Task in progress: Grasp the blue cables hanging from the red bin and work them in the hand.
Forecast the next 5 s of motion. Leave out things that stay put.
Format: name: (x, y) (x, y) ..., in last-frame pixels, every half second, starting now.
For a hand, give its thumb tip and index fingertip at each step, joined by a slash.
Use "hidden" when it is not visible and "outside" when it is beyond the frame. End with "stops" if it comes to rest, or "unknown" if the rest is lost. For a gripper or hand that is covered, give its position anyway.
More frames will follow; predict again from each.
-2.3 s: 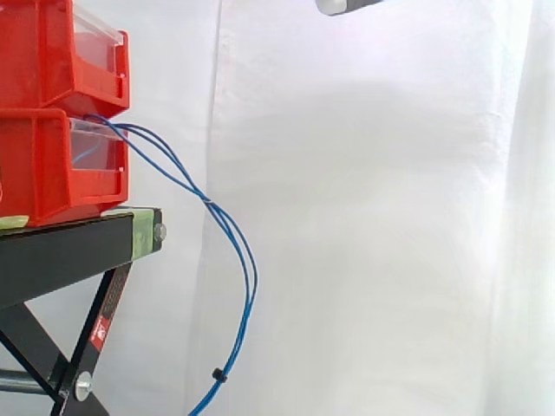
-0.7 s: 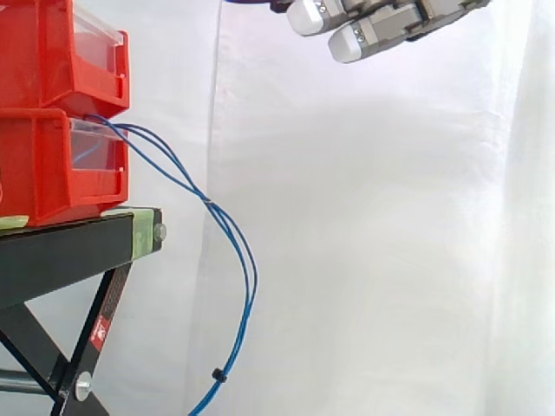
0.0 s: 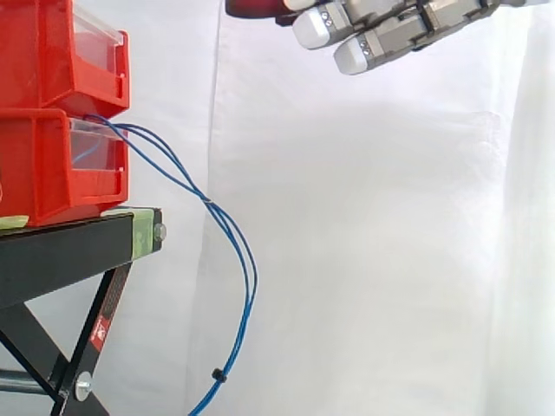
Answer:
five-fingered robot hand: outside outside outside (370, 14)/(246, 105) (372, 49)/(255, 155) (373, 86)/(257, 202) (357, 100)/(257, 194) (335, 128)/(254, 199) (317, 170)/(245, 232) (305, 168)/(236, 226) (287, 208)/(222, 264)

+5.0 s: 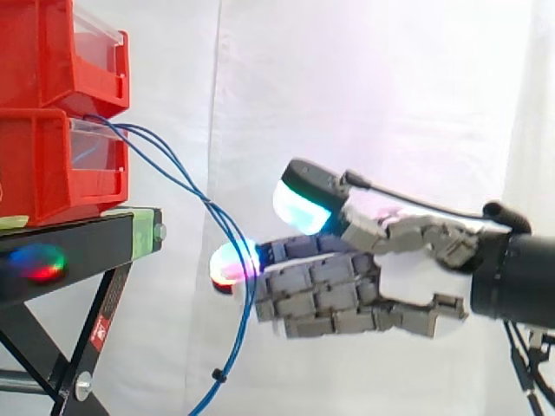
blue cable bundle: (236, 241) (235, 242) (235, 242) (239, 240) (249, 231) (263, 215) (267, 209) (263, 225) (260, 222) (258, 211) (250, 197)
five-fingered robot hand: (287, 208)/(222, 264) (258, 240)/(190, 290) (243, 254)/(175, 302) (240, 256)/(169, 308) (237, 257)/(162, 315) (241, 248)/(175, 311) (237, 247)/(194, 320) (220, 289)/(200, 368) (207, 305)/(195, 388) (199, 296)/(187, 380) (188, 284)/(175, 366)

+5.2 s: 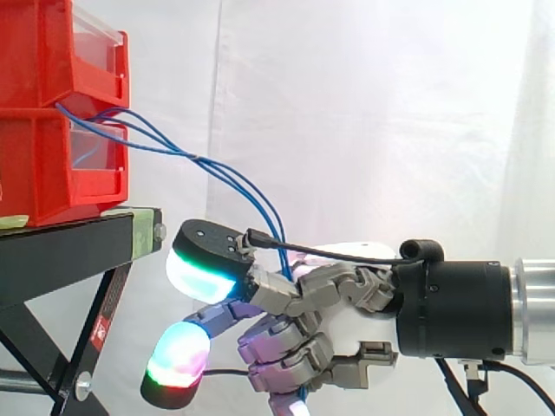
blue cable bundle: (245, 189) (245, 194) (244, 192) (244, 192) (244, 192) (244, 192) (244, 192) (244, 193) (244, 194) (244, 196) (258, 151)
five-fingered robot hand: (181, 276)/(168, 359) (181, 283)/(170, 365) (179, 278)/(167, 361) (179, 281)/(167, 361) (179, 282)/(166, 361) (179, 282)/(164, 362) (179, 282)/(162, 362) (179, 284)/(162, 365) (179, 286)/(161, 367) (179, 289)/(160, 370) (185, 215)/(168, 297)

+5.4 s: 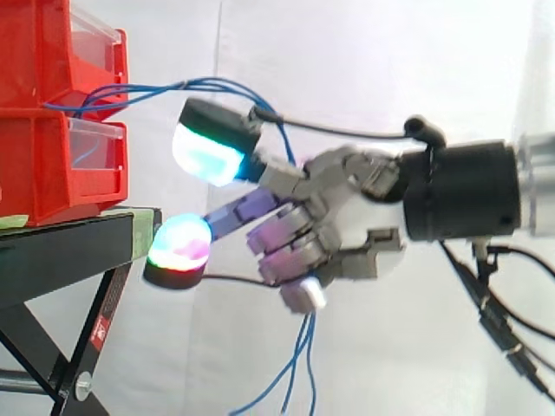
blue cable bundle: (269, 114) (290, 96) (295, 81) (287, 75) (295, 110) (305, 144) (307, 173) (317, 180) (334, 182) (340, 169) (343, 154)
five-fingered robot hand: (189, 156)/(173, 238) (229, 108)/(217, 190) (239, 78)/(226, 157) (226, 67)/(218, 143) (209, 55)/(209, 134) (198, 62)/(205, 141) (200, 103)/(210, 175) (214, 114)/(223, 181) (239, 129)/(249, 187) (253, 118)/(263, 170) (264, 99)/(273, 148)

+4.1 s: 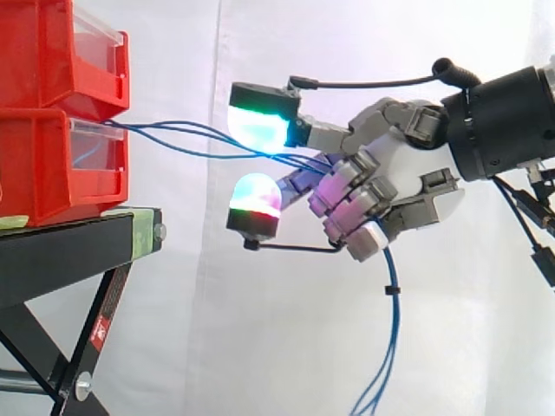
blue cable bundle: (338, 182) (341, 166) (344, 150) (326, 118) (323, 120) (323, 120) (323, 122) (322, 120) (317, 115) (303, 104) (298, 106)
five-fingered robot hand: (245, 133)/(255, 188) (255, 114)/(265, 166) (266, 95)/(275, 143) (240, 69)/(253, 114) (238, 59)/(247, 116) (238, 57)/(247, 117) (238, 96)/(245, 121) (236, 93)/(243, 119) (232, 86)/(240, 114) (215, 72)/(221, 101) (207, 74)/(212, 105)

